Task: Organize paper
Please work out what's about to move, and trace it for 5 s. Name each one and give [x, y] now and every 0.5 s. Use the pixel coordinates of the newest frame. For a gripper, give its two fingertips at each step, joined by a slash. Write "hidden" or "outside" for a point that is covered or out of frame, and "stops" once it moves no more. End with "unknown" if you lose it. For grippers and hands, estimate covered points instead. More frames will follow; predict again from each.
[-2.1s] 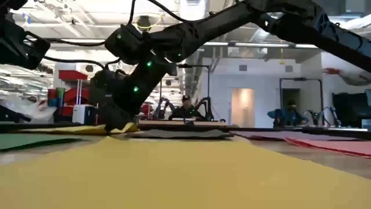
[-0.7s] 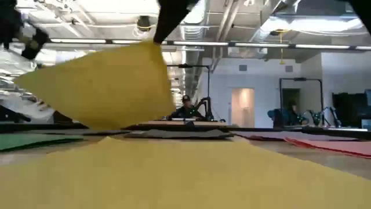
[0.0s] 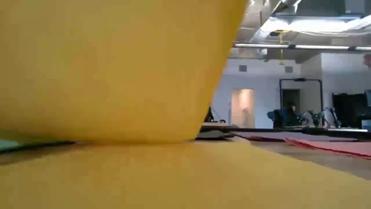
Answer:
yellow paper sheet: [110, 67] [120, 67] [135, 67] [168, 67] [165, 69] [172, 103] [179, 137] [185, 172] stops
robot's left gripper: outside outside outside outside outside outside outside outside [43, 3]/[39, 0] [89, 87]/[85, 88] [97, 113]/[92, 120]
robot's right gripper: outside outside outside outside outside outside outside outside outside outside outside/[353, 26]

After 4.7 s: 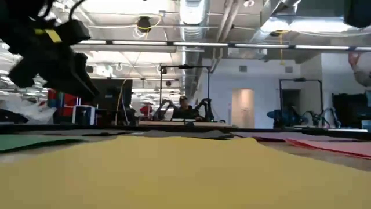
black paper sheet: [74, 133] [74, 133] [74, 133] [61, 127] [100, 114] [97, 108] [94, 102] [94, 98] [97, 96] [100, 93] [102, 93]
stack of black paper: [180, 134] [180, 134] [180, 134] [180, 134] [200, 135] [206, 135] [212, 135] [209, 135] [200, 134] [191, 134] [187, 134]
robot's left gripper: [96, 95]/[92, 98] [100, 123]/[95, 131] [105, 132]/[103, 139] [97, 134]/[97, 134] [132, 91]/[132, 91] [117, 90]/[117, 90] [109, 57]/[109, 57] [112, 53]/[112, 53] [112, 53]/[112, 53] [118, 43]/[118, 43] [119, 42]/[119, 42]
robot's right gripper: outside/[364, 23] outside/[347, 28] outside/[347, 28] outside/[364, 35] outside/[368, 41] outside/[368, 41] [259, 61]/[259, 58] [224, 111]/[224, 111] [194, 142]/[194, 142] [171, 135]/[171, 135] [196, 123]/[196, 123]

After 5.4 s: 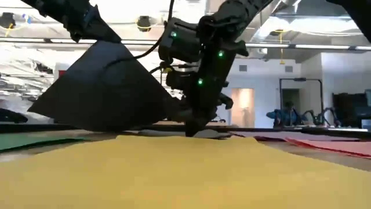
black paper sheet: [103, 93] [115, 98] [133, 104] [150, 110] [168, 116] [178, 118] [186, 121] [184, 125] [174, 132] stops
stack of black paper: [181, 134] [179, 134] [177, 134] [175, 134] stops
robot's left gripper: [119, 41]/[119, 41] [125, 47]/[125, 47] [146, 51]/[146, 51] [164, 74]/[164, 74] [182, 81]/[182, 81] [200, 90]/[200, 90] [195, 95]/[195, 95] [195, 103]/[200, 101] [196, 107]/[205, 103] [164, 101]/[164, 101] [132, 124]/[132, 124]
robot's right gripper: [187, 140]/[187, 140] [180, 132]/[180, 132] [179, 100]/[179, 100] [191, 86]/[191, 86] [198, 89]/[198, 89] [207, 89]/[207, 89] [213, 89]/[213, 89] [211, 89]/[214, 89] [214, 89]/[217, 89] [230, 91]/[231, 90] [226, 112]/[226, 112]

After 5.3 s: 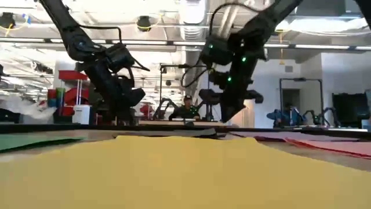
black paper sheet: [174, 132] [174, 132] [174, 132] [173, 132] [171, 132] [170, 132] [170, 132] [170, 132] [170, 132] [159, 132] [158, 132]
stack of black paper: [173, 135] [173, 135] [173, 135] [172, 135] [169, 135] [168, 135] [168, 135] [168, 135] [168, 135] [161, 135] [161, 135]
robot's left gripper: [129, 122]/[129, 122] [129, 124]/[129, 124] [135, 132]/[135, 132] [142, 127]/[142, 127] [133, 131]/[133, 131] [131, 131]/[131, 131] [124, 129]/[124, 129] [132, 132]/[132, 132] [141, 127]/[141, 127] [144, 124]/[144, 124] [105, 116]/[105, 116]
robot's right gripper: [222, 123]/[222, 123] [217, 131]/[217, 131] [219, 136]/[219, 136] [211, 131]/[211, 131] [217, 133]/[217, 133] [218, 134]/[218, 134] [218, 134]/[218, 134] [216, 134]/[216, 134] [213, 135]/[213, 135] [204, 128]/[204, 128] [211, 116]/[211, 116]

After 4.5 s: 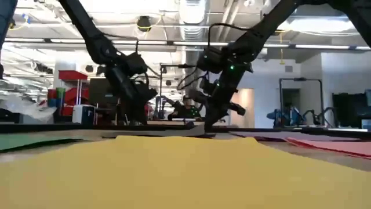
black paper sheet: [159, 132] [158, 132] [158, 132] [159, 132] [159, 132] [154, 132] [154, 132] [154, 132] [152, 129] [150, 132] [149, 132]
stack of black paper: [161, 135] [161, 135] [161, 135] [163, 135] [161, 135] [154, 135] [155, 135] [155, 135] [154, 135] [152, 135] [150, 135]
robot's left gripper: [144, 124]/[144, 124] [105, 116]/[105, 116] [99, 136]/[99, 136] [102, 136]/[102, 136] [108, 132]/[108, 132] [107, 132]/[107, 132] [99, 127]/[99, 127] [101, 135]/[101, 135] [98, 137]/[98, 137] [82, 130]/[82, 130] [74, 126]/[74, 126]
robot's right gripper: [204, 128]/[204, 128] [211, 116]/[211, 116] [206, 112]/[206, 112] [201, 114]/[201, 114] [159, 140]/[159, 140] [149, 139]/[149, 139] [151, 139]/[151, 139] [151, 139]/[151, 139] [153, 137]/[153, 137] [152, 137]/[152, 137] [146, 131]/[146, 131]

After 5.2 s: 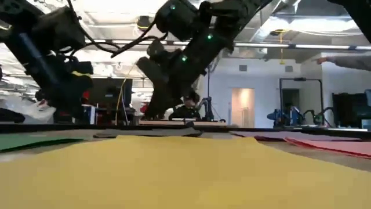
black paper sheet: [148, 132] [149, 132] [150, 132] [150, 132] [150, 132] [147, 132] [143, 132] stops
stack of black paper: [150, 135] [150, 135] [151, 135] [151, 135] [150, 135] [148, 134] [144, 134] stops
robot's left gripper: [82, 121]/[82, 121] [98, 125]/[98, 125] [104, 134]/[104, 134] [109, 132]/[109, 132] [107, 128]/[107, 128] [96, 128]/[96, 128] [103, 134]/[103, 134] [104, 132]/[104, 132] [106, 132]/[106, 132] stops
robot's right gripper: [146, 117]/[146, 117] [186, 126]/[186, 126] [197, 129]/[197, 129] [190, 135]/[190, 135] [194, 130]/[194, 130] [200, 135]/[200, 135] [194, 134]/[194, 134] [201, 135]/[201, 135] [185, 129]/[185, 129] [198, 133]/[198, 133] [193, 134]/[193, 134]

